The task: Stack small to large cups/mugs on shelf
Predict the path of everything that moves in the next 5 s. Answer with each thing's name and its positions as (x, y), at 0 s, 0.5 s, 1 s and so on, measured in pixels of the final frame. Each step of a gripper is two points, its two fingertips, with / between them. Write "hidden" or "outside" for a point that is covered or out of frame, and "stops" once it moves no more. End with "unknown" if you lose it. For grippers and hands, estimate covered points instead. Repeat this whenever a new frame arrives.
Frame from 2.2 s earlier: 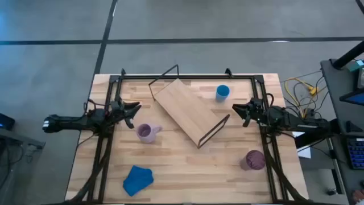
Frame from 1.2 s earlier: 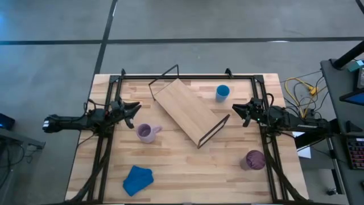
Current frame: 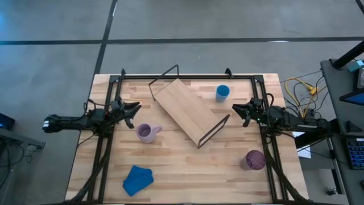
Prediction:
robot's left gripper: (141, 105)/(142, 107) (141, 105)/(142, 107) (141, 105)/(142, 107) (138, 101)/(140, 103) (137, 99)/(139, 101) (137, 87)/(139, 89) (142, 77)/(144, 80) (139, 67)/(142, 70) (149, 69)/(152, 72) (152, 98)/(153, 100) (181, 112)/(182, 115)
robot's right gripper: (232, 106)/(233, 105) (232, 106)/(233, 105) (233, 105)/(233, 103) (235, 103)/(235, 102) (250, 91)/(252, 88) (259, 69)/(261, 67) (255, 67)/(257, 64) (256, 67)/(257, 64) (255, 75)/(257, 72) (253, 75)/(256, 73) (252, 76)/(254, 74)

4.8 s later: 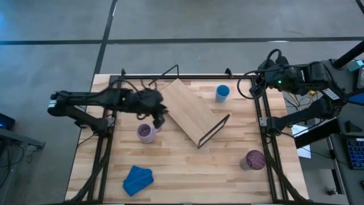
lavender mug: (148, 133) (148, 133) (148, 133) (148, 133) (148, 133) (148, 133) (148, 133) (148, 133) (147, 133) (153, 137) (162, 142)
robot's left gripper: (167, 109)/(169, 111) (187, 113)/(188, 116) (171, 123)/(172, 125) (150, 133)/(153, 134) (148, 137)/(150, 138) (148, 132)/(151, 134) (148, 133)/(151, 134) (149, 134)/(151, 136) (150, 137)/(150, 137) (159, 140)/(159, 140) (169, 147)/(169, 147)
robot's right gripper: (252, 75)/(255, 73) (247, 86)/(249, 84) (245, 95)/(247, 93) (245, 100)/(247, 98) stops

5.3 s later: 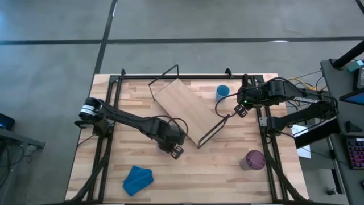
robot's left gripper: (171, 150)/(171, 150) (171, 151)/(173, 152) (173, 151)/(175, 152) (176, 152)/(177, 153) (175, 151)/(177, 152) (172, 147)/(173, 148) (161, 137)/(163, 138) (173, 140)/(174, 141) (176, 131)/(177, 133) (171, 120)/(171, 122) (176, 124)/(177, 126)
robot's right gripper: (243, 101)/(245, 100) (242, 101)/(244, 99) (242, 98)/(244, 96) (241, 100)/(243, 98) (232, 103)/(233, 101) (234, 108)/(235, 105) (228, 101)/(229, 99) stops

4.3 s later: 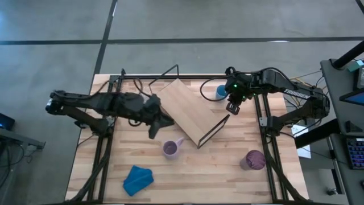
robot's left gripper: (174, 121)/(174, 123) (173, 121)/(173, 123) (180, 130)/(181, 132) (181, 126)/(181, 128) (179, 126)/(180, 127) (178, 125)/(178, 127) (177, 125)/(178, 126) (176, 125)/(176, 127) (174, 125)/(174, 127) (174, 126)/(174, 127) (177, 127)/(177, 128)
robot's right gripper: (228, 100)/(229, 97) (228, 99)/(229, 97) (227, 99)/(228, 97) (228, 98)/(230, 96) (228, 102)/(229, 99) (227, 102)/(228, 99) (227, 102)/(228, 99) (228, 103)/(228, 100) (227, 106)/(228, 98) (224, 105)/(226, 98) (221, 104)/(223, 97)

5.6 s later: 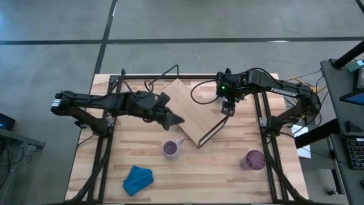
small blue cup: (222, 93) (222, 93) (223, 93) (223, 93) (223, 93) (223, 93) (223, 93) (218, 88) (200, 86) (183, 87) (178, 88)
robot's left gripper: (183, 121)/(184, 122) (190, 109)/(190, 111) (190, 109)/(190, 111) (190, 109)/(190, 111) (190, 109)/(190, 111) (190, 109)/(190, 111) (190, 110)/(190, 112) (190, 111)/(190, 112) (190, 111)/(190, 113) (189, 114)/(189, 115) (185, 112)/(184, 113)
robot's right gripper: (224, 105)/(226, 98) (225, 94)/(228, 88) (218, 96)/(221, 90) (217, 96)/(220, 91) (215, 97)/(219, 92) (216, 98)/(219, 93) (216, 97)/(218, 94) (216, 94)/(216, 94) (199, 85)/(199, 85) (182, 90)/(182, 90) (177, 92)/(177, 92)

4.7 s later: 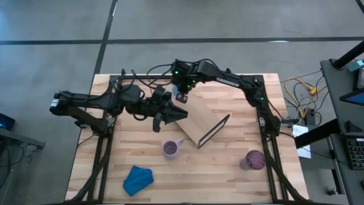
robot's left gripper: (188, 113)/(188, 115) (185, 112)/(184, 113) (185, 112)/(184, 113) (185, 112)/(184, 113) (185, 112)/(184, 114) (181, 114)/(180, 116) (181, 120)/(180, 122) (172, 134)/(171, 135) (174, 132)/(173, 134) (168, 149)/(169, 150) (166, 146)/(167, 148)
robot's right gripper: (179, 90)/(179, 90) (178, 92)/(178, 92) (177, 92)/(177, 91) (176, 93)/(177, 89) (184, 93)/(185, 90) (188, 118)/(188, 115) (193, 124)/(194, 122) (197, 104)/(198, 101) (198, 102)/(199, 99) (215, 77)/(217, 74) (233, 74)/(235, 72)

